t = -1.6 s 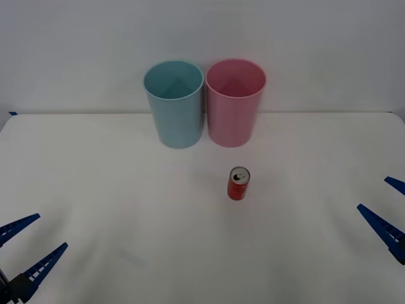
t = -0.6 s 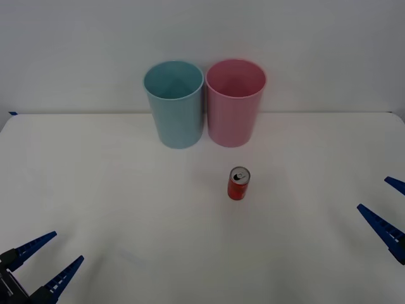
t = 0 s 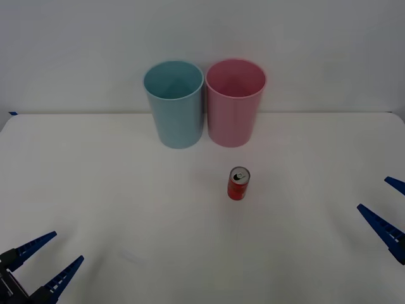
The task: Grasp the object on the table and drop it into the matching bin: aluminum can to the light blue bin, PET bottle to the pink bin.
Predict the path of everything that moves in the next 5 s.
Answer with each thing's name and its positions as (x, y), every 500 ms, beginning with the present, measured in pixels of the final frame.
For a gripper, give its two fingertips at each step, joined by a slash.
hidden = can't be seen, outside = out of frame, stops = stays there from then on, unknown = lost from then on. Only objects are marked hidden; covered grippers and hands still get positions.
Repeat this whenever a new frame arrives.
robot's right gripper: (369, 202)/(384, 186) (369, 202)/(384, 186) (369, 202)/(384, 186) (369, 202)/(384, 186) (356, 204)/(370, 188) (327, 214)/(340, 199) (297, 209)/(311, 195) (271, 202)/(286, 190) (254, 198)/(269, 187) (240, 193)/(256, 183) (226, 188)/(243, 179)

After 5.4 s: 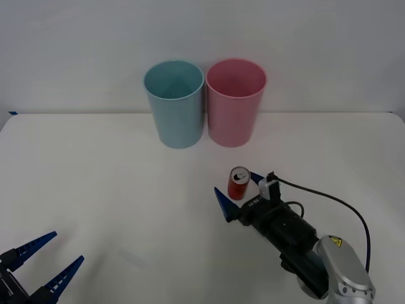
red aluminum can: (239, 184) (238, 184) (240, 184) (251, 183) (265, 173) (265, 150) (243, 114) (217, 78) (191, 48) (174, 38) (167, 39)
robot's right gripper: (223, 186)/(240, 177) (224, 184)/(236, 178) (231, 181)/(232, 180) (242, 178)/(244, 177) (258, 168)/(259, 168) (257, 145)/(259, 144) (235, 110)/(236, 109) (203, 71)/(205, 70) (180, 42)/(181, 42) (164, 34)/(166, 34) (160, 35)/(161, 34)

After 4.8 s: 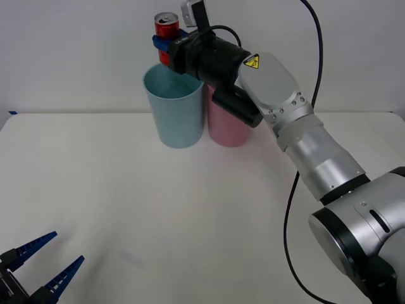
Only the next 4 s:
robot's right gripper: (160, 35)/(162, 34) (156, 37)/(164, 32) (150, 39)/(171, 28) (161, 58)/(181, 43) (191, 97)/(209, 79) (228, 136)/(243, 113) (272, 166)/(287, 145) (314, 195)/(330, 177) (334, 212)/(351, 196)

